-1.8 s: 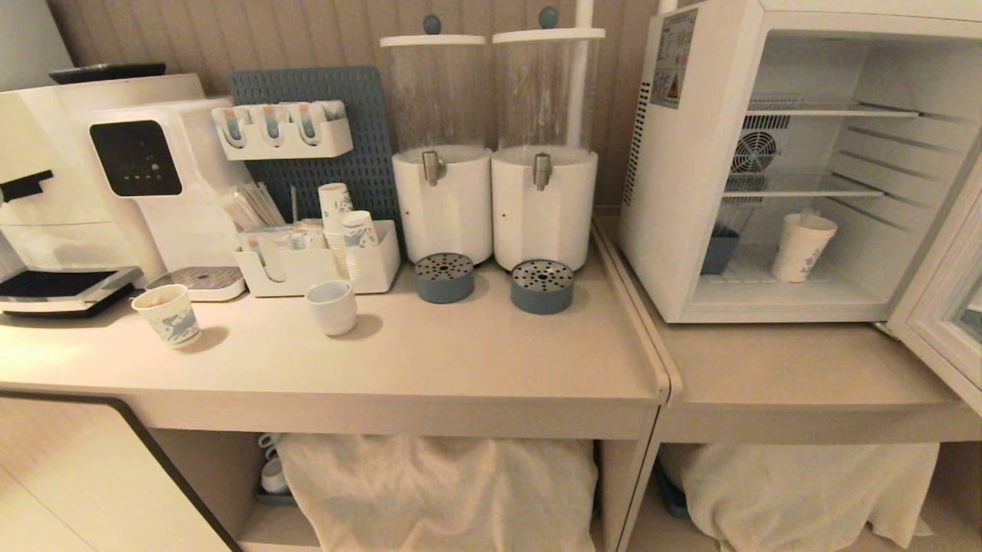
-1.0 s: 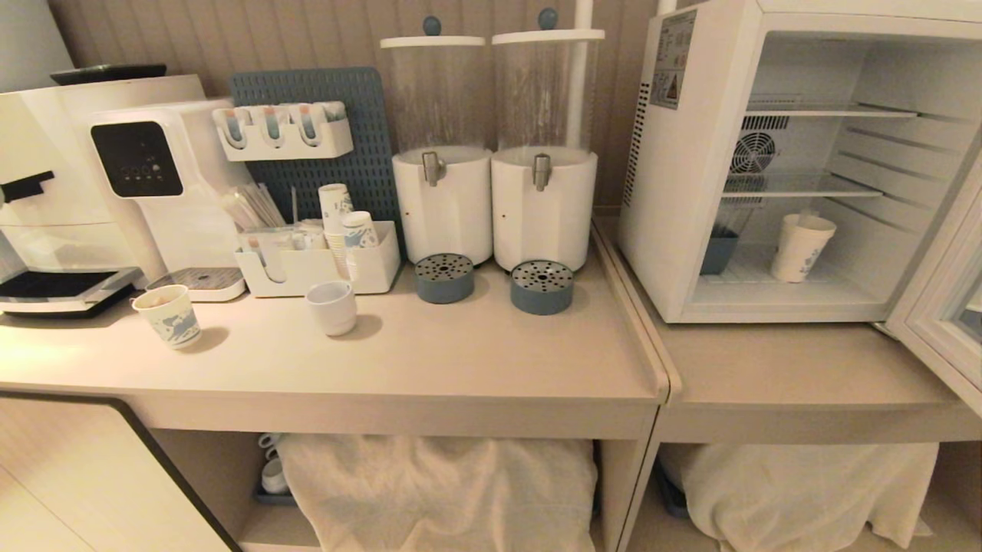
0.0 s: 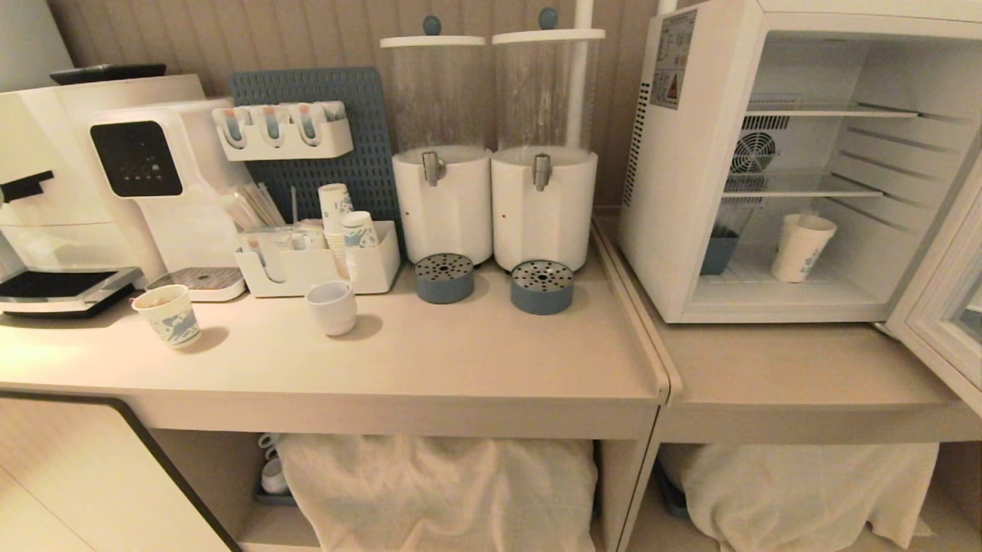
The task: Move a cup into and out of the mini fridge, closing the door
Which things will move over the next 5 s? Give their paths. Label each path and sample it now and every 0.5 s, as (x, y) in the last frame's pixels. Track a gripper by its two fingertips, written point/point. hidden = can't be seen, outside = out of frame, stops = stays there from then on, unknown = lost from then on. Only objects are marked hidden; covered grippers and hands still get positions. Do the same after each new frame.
mini fridge door with glass window: (951, 299) (951, 299) (951, 299) (951, 299) (951, 299) (951, 299) (950, 294) (939, 267) (936, 261) (936, 261) (928, 257)

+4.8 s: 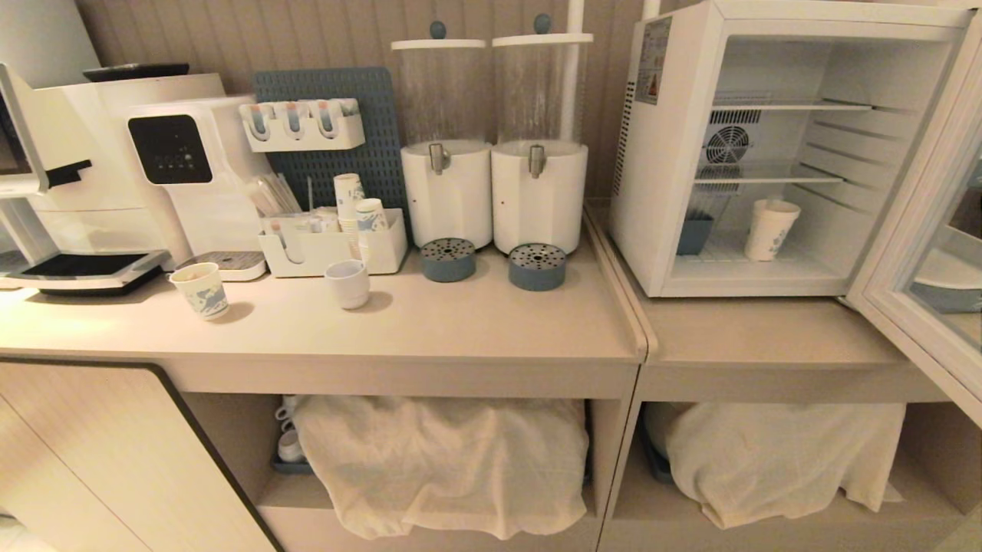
mini fridge door with glass window: (936, 261) (917, 252) (898, 243) (867, 243) (832, 244) (807, 243) stops

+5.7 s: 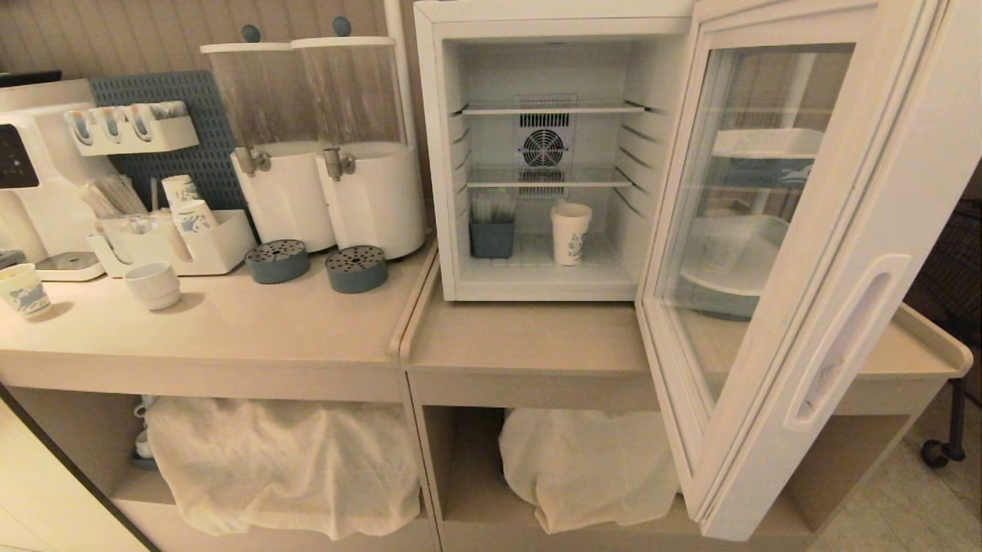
mini fridge door with glass window: (802, 242) (802, 242) (802, 242) (802, 242) (802, 242) (802, 242) (793, 241) (747, 237) (679, 224) (618, 197) (564, 171)
robot's right gripper: outside outside (972, 443)/(972, 442) (892, 394)/(893, 393) (935, 373)/(935, 372) (837, 379)/(837, 378) (788, 362)/(788, 362) (737, 335)/(737, 335) (674, 293)/(675, 293) (611, 246)/(612, 245) (569, 221)/(571, 221)

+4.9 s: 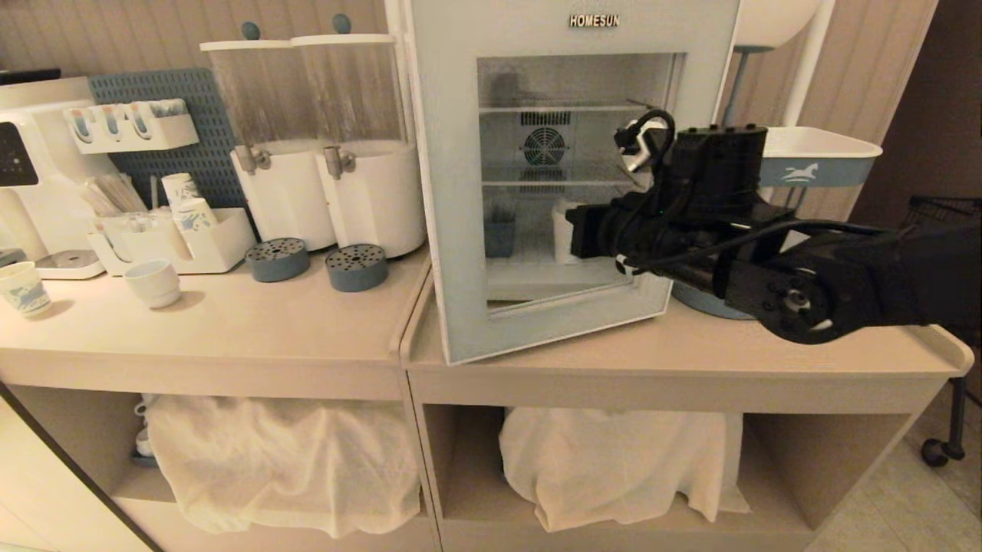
robot's right gripper: (572, 224)/(574, 223) (550, 205)/(552, 205) (551, 226)/(553, 226) (630, 226)/(631, 225) (894, 184)/(896, 185) outside outside outside outside stops

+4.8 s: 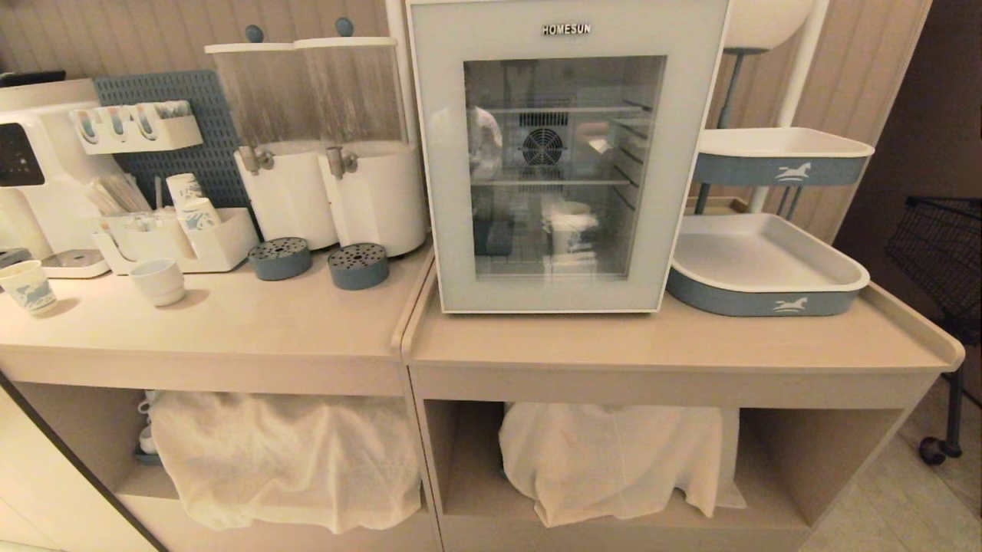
mini fridge door with glass window: (562, 156) (562, 156) (558, 156) (529, 156) (519, 156) (521, 163) (525, 172) stops
robot's left gripper: outside outside outside outside outside outside outside outside outside outside (57, 391)/(75, 400)

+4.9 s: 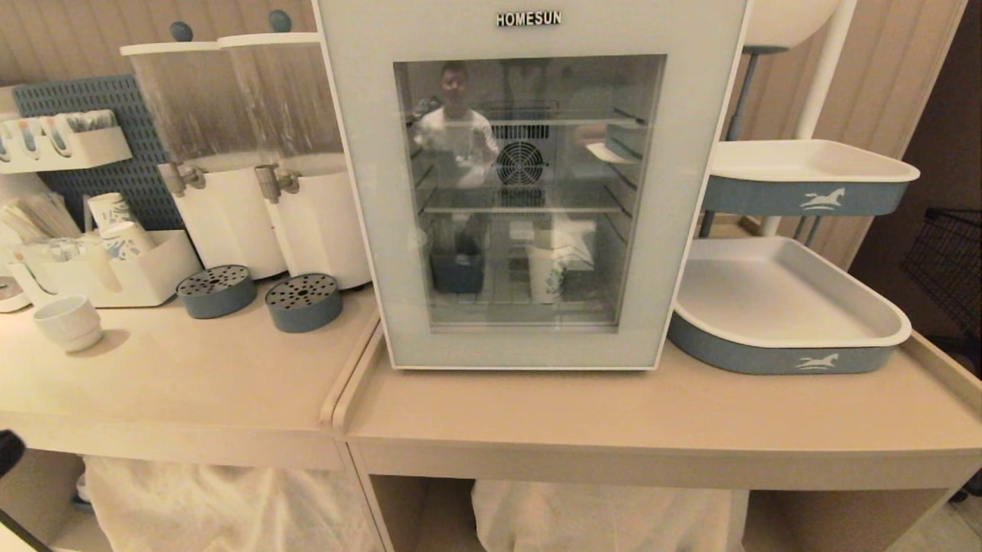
robot's left gripper: (25, 417)/(27, 419) (131, 331)/(182, 345) (196, 275)/(225, 310) (275, 248)/(273, 295) (327, 223)/(330, 272) (331, 219)/(333, 262) (336, 226)/(322, 271) (348, 233)/(330, 281) (361, 228)/(349, 279) (343, 232)/(332, 282) (357, 225)/(347, 273)

